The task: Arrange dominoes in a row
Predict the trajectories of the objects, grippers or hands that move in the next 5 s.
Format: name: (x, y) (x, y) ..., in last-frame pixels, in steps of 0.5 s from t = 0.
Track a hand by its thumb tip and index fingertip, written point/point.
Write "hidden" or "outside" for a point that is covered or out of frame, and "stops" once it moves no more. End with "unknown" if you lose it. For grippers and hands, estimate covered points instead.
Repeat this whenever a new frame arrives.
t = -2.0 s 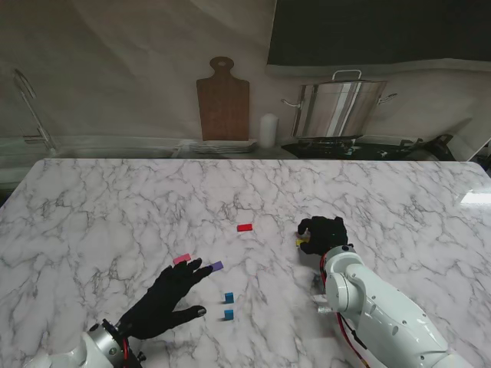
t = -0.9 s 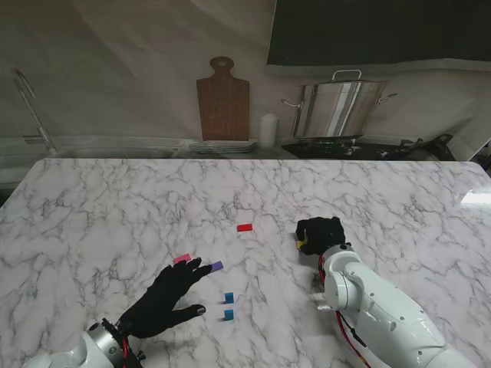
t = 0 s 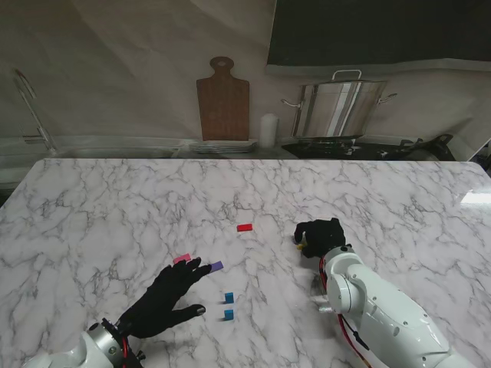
yellow domino: (303, 245) (304, 245) (301, 240) (294, 237) (288, 240) (284, 243) (280, 244) (276, 245) (254, 258) (235, 270) (232, 275)
right hand: (303, 251)/(298, 241) (303, 249)/(300, 243) (298, 244)/(297, 237) (292, 240)/(290, 233) (286, 243)/(285, 236) (283, 245)/(283, 237) (280, 245)/(280, 237) (276, 247)/(277, 238) (255, 261)/(254, 252) (236, 273)/(235, 264) (232, 278)/(232, 269)

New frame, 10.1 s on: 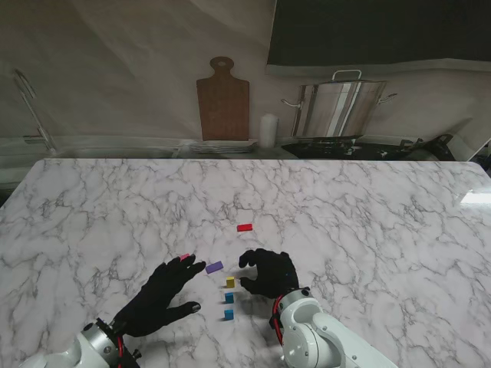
left hand: (199, 307)/(205, 264) (204, 307)/(209, 265) (212, 295)/(216, 256) (218, 275)/(220, 243) (220, 266)/(222, 242) (218, 271)/(221, 252) (216, 272)/(220, 255) (217, 269)/(219, 259) (215, 267)/(220, 258) (214, 267)/(221, 256) (211, 271)/(222, 256)
right hand: (240, 281)/(242, 265) (254, 272)/(255, 249) (264, 272)/(267, 245) (269, 272)/(273, 244) (272, 270)/(277, 242) stops

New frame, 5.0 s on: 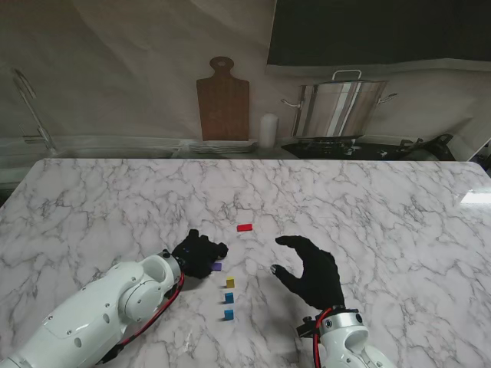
purple domino: (214, 266) (212, 265) (211, 267) (211, 267) (211, 268) (210, 268) (211, 263) (213, 256) (215, 255) (218, 257) (224, 262)
left hand: (211, 271)/(222, 256) (211, 270)/(219, 258) (212, 271)/(216, 264) (212, 271)/(215, 264) (213, 271)/(214, 265) (213, 271)/(214, 265) (214, 267)/(214, 260) (215, 260)/(216, 253) (217, 259)/(217, 251) (220, 262)/(219, 252) (226, 266)/(224, 256)

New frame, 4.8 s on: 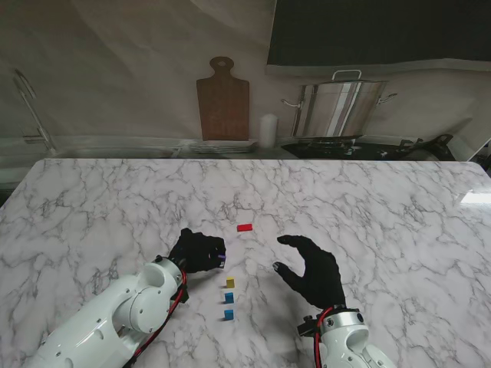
purple domino: (221, 261) (229, 265) stops
left hand: (222, 265)/(222, 255) (231, 268)/(229, 258) (233, 266)/(231, 258) (233, 267)/(231, 258) (233, 269)/(231, 260) stops

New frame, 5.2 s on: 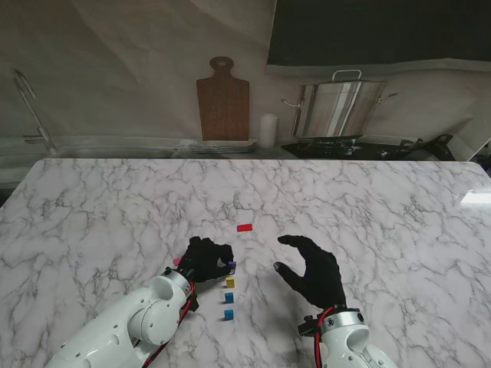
left hand: (232, 270)/(228, 261) (231, 272)/(227, 262) (231, 272)/(226, 262) (229, 273)/(227, 262) (229, 274)/(229, 263) (228, 274)/(228, 262) stops

